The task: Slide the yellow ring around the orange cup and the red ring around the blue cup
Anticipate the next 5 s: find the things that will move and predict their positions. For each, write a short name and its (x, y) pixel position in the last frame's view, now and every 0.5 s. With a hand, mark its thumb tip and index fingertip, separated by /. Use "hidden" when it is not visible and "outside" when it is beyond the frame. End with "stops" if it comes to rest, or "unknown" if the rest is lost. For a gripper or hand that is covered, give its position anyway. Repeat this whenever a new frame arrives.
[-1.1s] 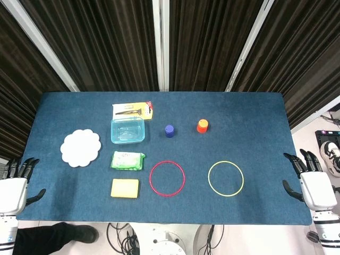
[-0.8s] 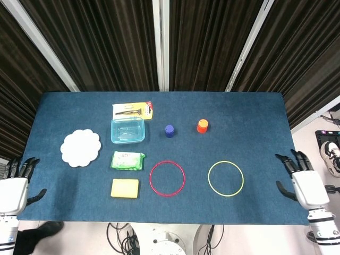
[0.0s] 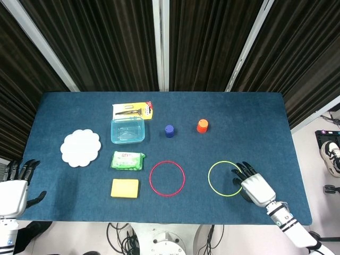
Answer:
yellow ring: (226, 178) (226, 178) (233, 175) (230, 164) (226, 146) (214, 128) (211, 128) stops
right robot hand: (235, 180)/(232, 171) (236, 180)/(233, 171) (237, 180)/(234, 171) (235, 168)/(232, 161) (232, 150)/(229, 145) (220, 133)/(219, 128) (222, 146)/(216, 129) (217, 154)/(209, 140) (200, 174)/(191, 164) (181, 183)/(175, 177) (178, 180)/(173, 171)

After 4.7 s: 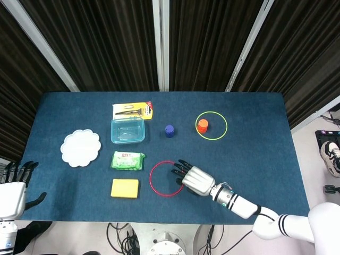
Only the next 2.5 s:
red ring: (167, 178) (170, 177) (175, 165) (178, 140) (178, 130) (177, 130)
right robot hand: (177, 180)/(172, 171) (179, 179)/(174, 171) (184, 167)/(180, 159) (187, 143)/(185, 135) (190, 146)/(182, 134) (218, 148)/(210, 126)

